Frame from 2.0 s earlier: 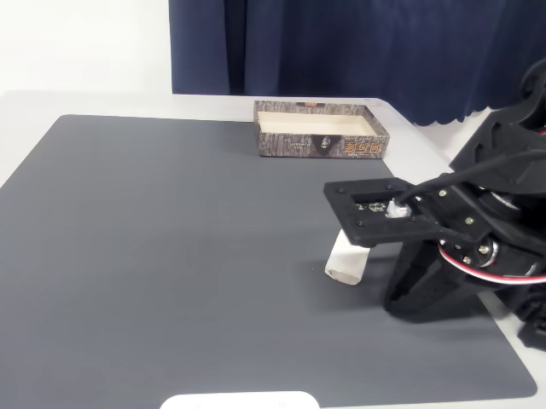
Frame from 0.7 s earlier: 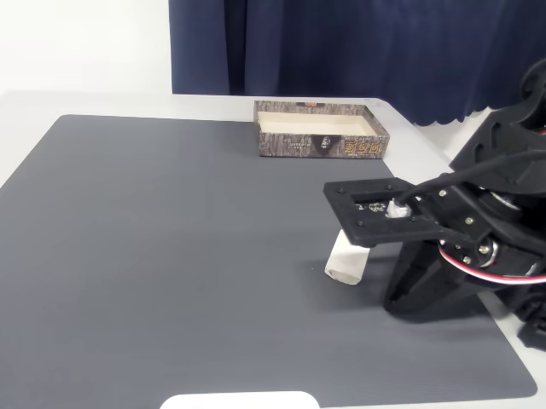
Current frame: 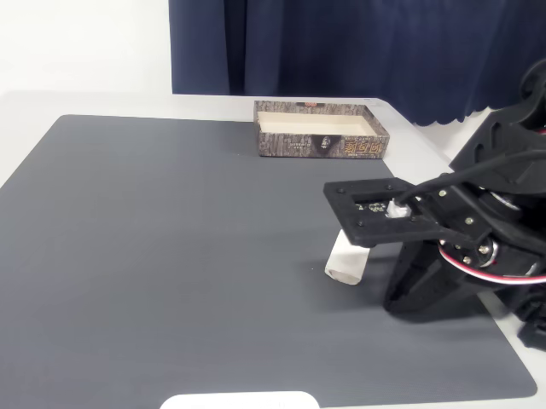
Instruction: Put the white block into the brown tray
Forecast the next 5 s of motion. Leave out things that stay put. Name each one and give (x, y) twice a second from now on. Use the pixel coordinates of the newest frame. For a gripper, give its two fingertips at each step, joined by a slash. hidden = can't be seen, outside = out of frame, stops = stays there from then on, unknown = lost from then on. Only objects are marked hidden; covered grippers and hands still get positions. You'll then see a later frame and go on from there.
black robot gripper: (386, 304)/(390, 311) (386, 272)/(389, 279) (379, 251)/(382, 257) (371, 230)/(375, 236) (368, 230)/(375, 234) (368, 233)/(375, 235) (367, 233)/(375, 235) (364, 233)/(377, 237) (360, 231)/(401, 244) (353, 235)/(418, 252) (346, 244)/(414, 259)

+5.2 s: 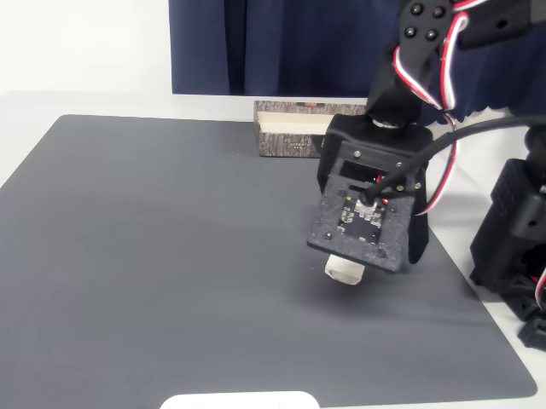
white block: (349, 256) (349, 256) (349, 256) (349, 256) (349, 256) (349, 256) (348, 256) (354, 257) (350, 227) (318, 178) (295, 131)
black robot gripper: (343, 247)/(413, 262) (337, 251)/(402, 266) (331, 253)/(390, 269) (332, 254)/(390, 271) (333, 255)/(388, 271) (332, 256)/(381, 270) (332, 256)/(369, 265) (338, 259)/(372, 263) (335, 226)/(368, 233) (306, 171)/(335, 187) (287, 119)/(303, 140)

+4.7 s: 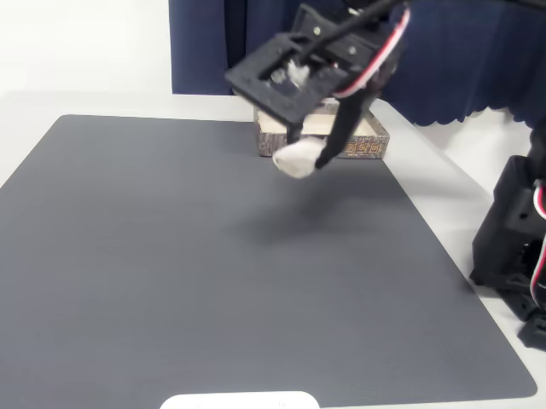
white block: (303, 157) (289, 113) (311, 96) (320, 102) (318, 118) (316, 125) (318, 126) (315, 128) (312, 129) stops
black robot gripper: (292, 147)/(319, 167) (284, 101)/(293, 123) (307, 86)/(311, 104) (317, 94)/(320, 109) (313, 110)/(317, 125) (310, 115)/(314, 131) (311, 115)/(318, 133) (314, 113)/(320, 129) (317, 112)/(321, 125) (338, 135)/(341, 146) (384, 197)/(388, 204)

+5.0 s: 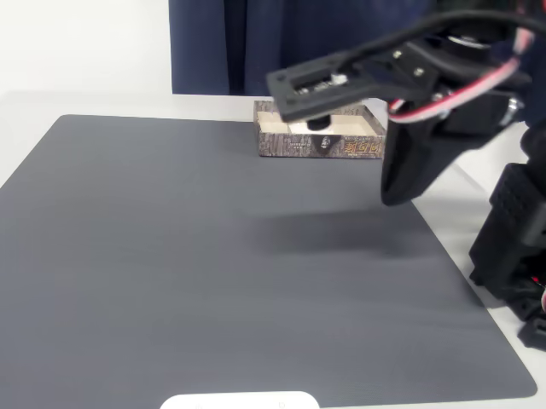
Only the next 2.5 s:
black robot gripper: (384, 197)/(388, 204) (381, 234)/(385, 241) (378, 271)/(381, 278) (376, 288)/(379, 295) stops

